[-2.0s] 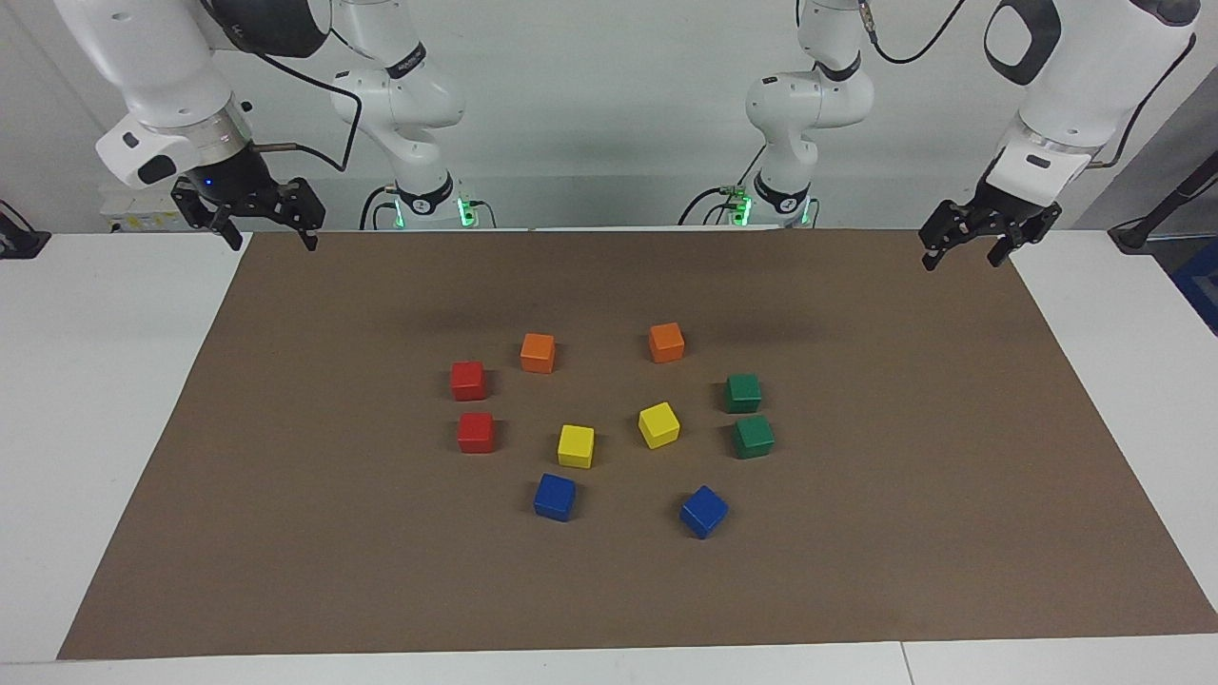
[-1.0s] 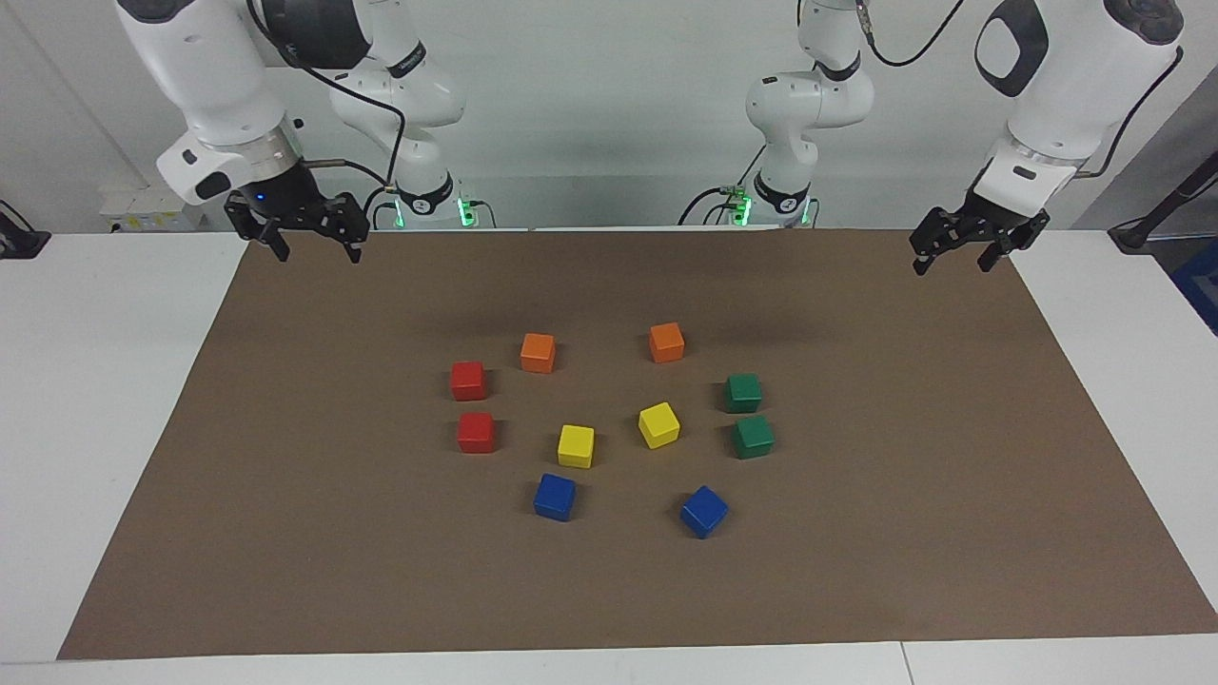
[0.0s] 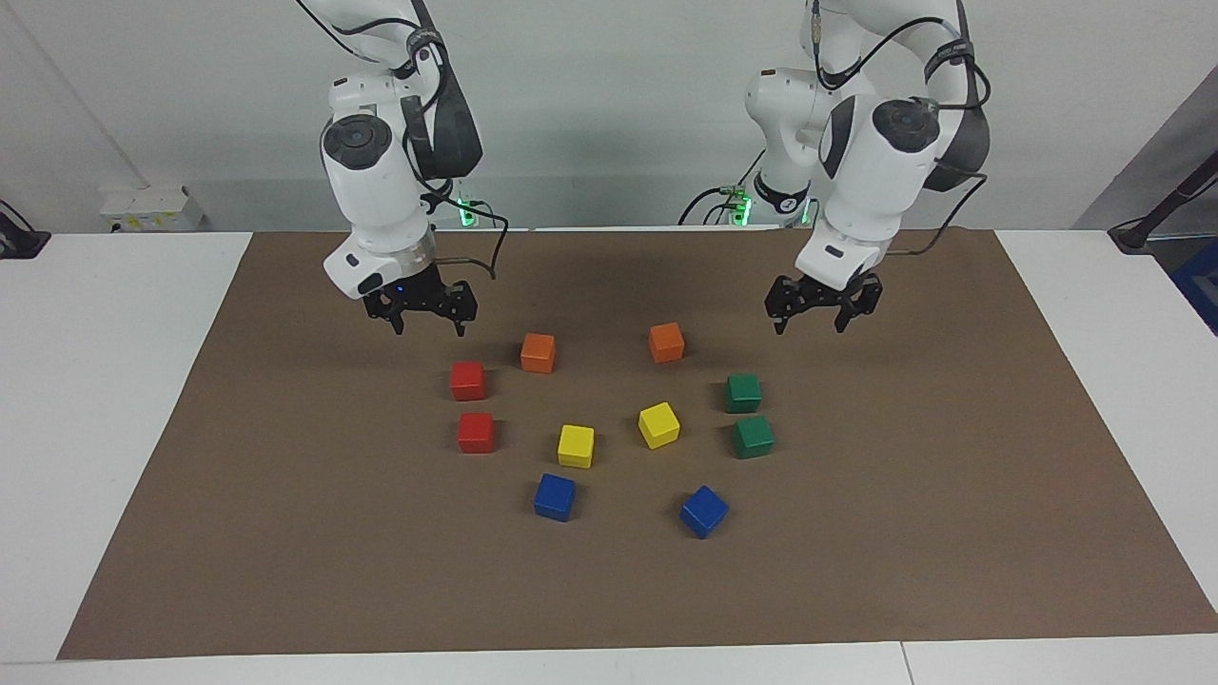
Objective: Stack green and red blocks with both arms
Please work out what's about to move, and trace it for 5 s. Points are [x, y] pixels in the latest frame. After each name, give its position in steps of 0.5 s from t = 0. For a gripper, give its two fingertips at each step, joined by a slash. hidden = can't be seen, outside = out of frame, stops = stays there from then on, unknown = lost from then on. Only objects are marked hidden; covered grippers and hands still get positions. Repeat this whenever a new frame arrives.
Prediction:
red block: [468, 381] [468, 381] [468, 381] [468, 381] [455, 381] [420, 382] [308, 388] [304, 409] [317, 407] [327, 402] [331, 398]
green block: [742, 392] [742, 392] [742, 392] [742, 392] [761, 392] [813, 394] [918, 383] [944, 381] stops
robot's left gripper: [751, 357]/[804, 357] [721, 384]/[772, 384] [715, 395]/[765, 395] [713, 398]/[763, 398] [717, 402]/[755, 402] [771, 407]/[800, 405] [908, 389]/[938, 387] [930, 388]/[958, 386] [929, 391]/[956, 390] [924, 389]/[969, 391] [883, 398]/[936, 392]
robot's right gripper: [415, 347]/[470, 348] [429, 368]/[482, 369] [435, 384]/[487, 384] [438, 385]/[489, 384] [453, 385]/[486, 384] [420, 385]/[451, 385] [283, 390]/[317, 389] [287, 411]/[320, 410] [305, 408]/[337, 405] [312, 402]/[343, 400] [314, 402]/[345, 399]

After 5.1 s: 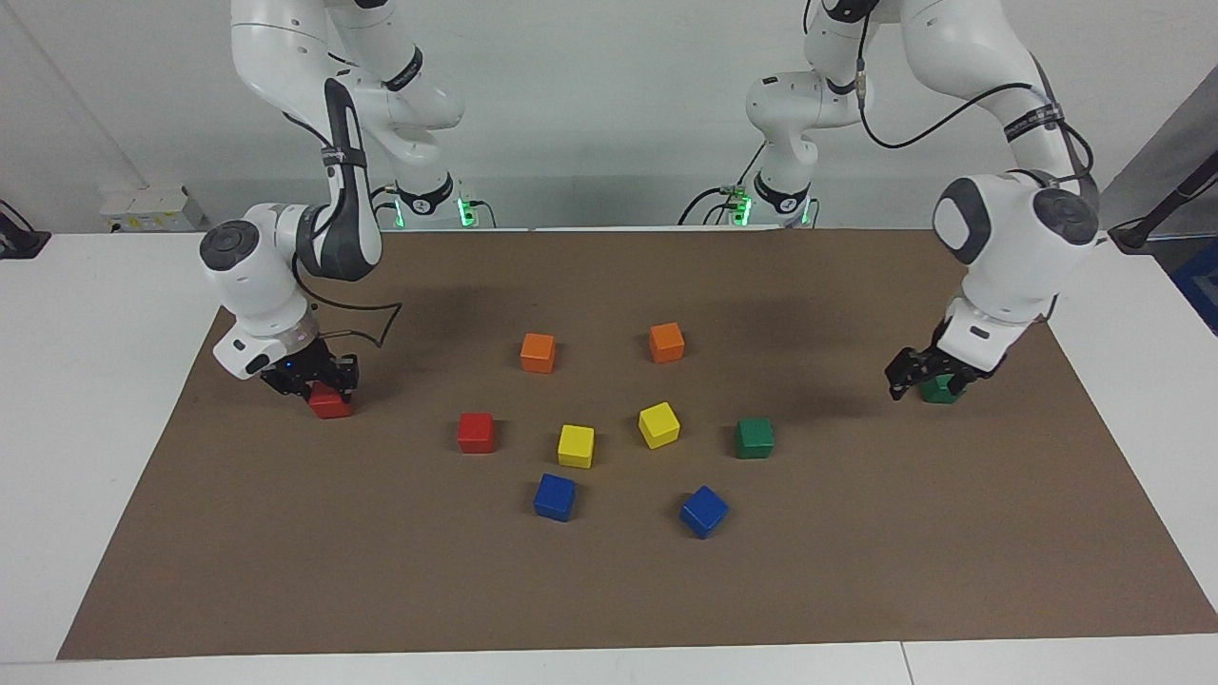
red block: [476, 432] [476, 432] [476, 432] [476, 432] [476, 432] [476, 432] [442, 425] [383, 414] [314, 394] [301, 390] [312, 388]
green block: [754, 436] [754, 436] [754, 436] [755, 437] [789, 437] [892, 405] [957, 378] [972, 371] [970, 371] stops
robot's left gripper: [842, 404]/[895, 398] [753, 431]/[806, 428] [738, 448]/[790, 445] [734, 451]/[771, 450] [756, 453]/[785, 451] [888, 407]/[920, 404] [951, 376]/[983, 378] [954, 379]/[985, 380] [945, 382]/[976, 384] [942, 382]/[974, 385] [940, 375]/[995, 380]
robot's right gripper: [315, 403]/[346, 400] [296, 398]/[351, 393] [343, 398]/[404, 395] [438, 419]/[495, 418] [448, 423]/[501, 424] [458, 427]/[501, 429] [444, 427]/[474, 429] [333, 400]/[369, 400] [276, 381]/[311, 378] [291, 388]/[324, 386] [300, 386]/[333, 384]

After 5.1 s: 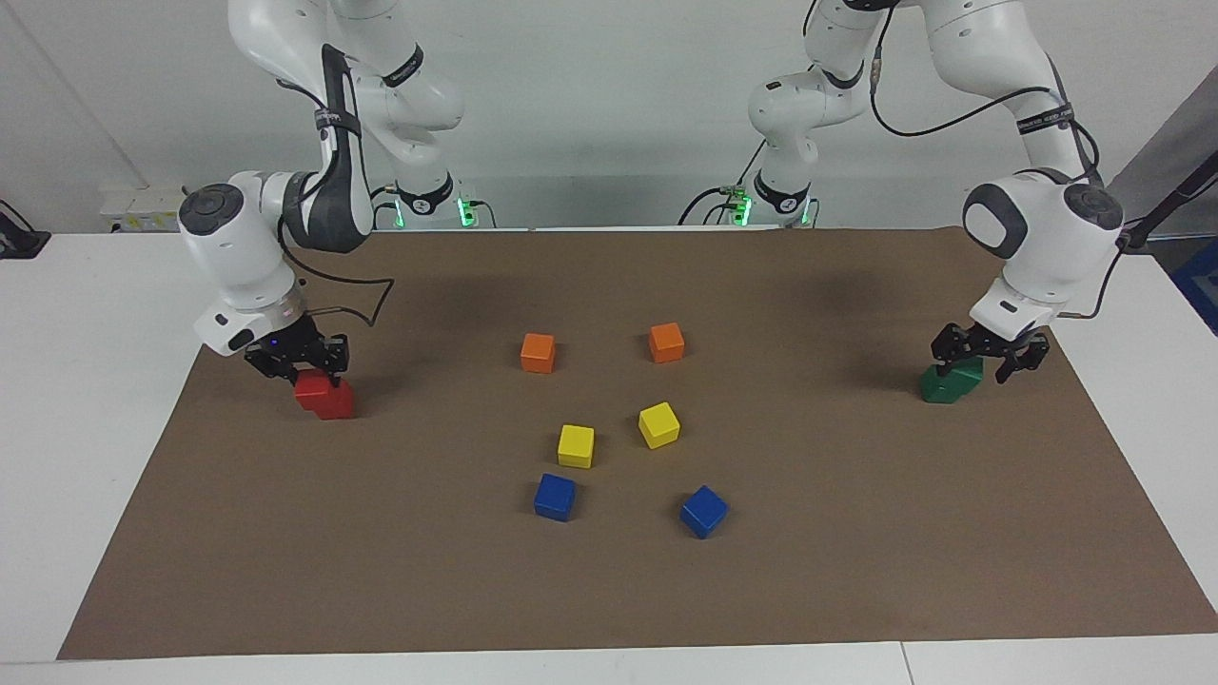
robot's left gripper: [943, 374]/[998, 379] [994, 336]/[1055, 338] [994, 285]/[1055, 283] [956, 275]/[1014, 269] [937, 273]/[995, 268] [921, 272]/[981, 268] [930, 270]/[991, 267] stops
robot's right gripper: [301, 386]/[334, 384] [307, 383]/[339, 380] [308, 380]/[340, 378] [307, 380]/[339, 377] [301, 379]/[339, 376] [280, 380]/[338, 376] [276, 334]/[341, 329] [261, 287]/[329, 282] [253, 285]/[324, 281] [253, 285]/[323, 281] [267, 287]/[337, 282]

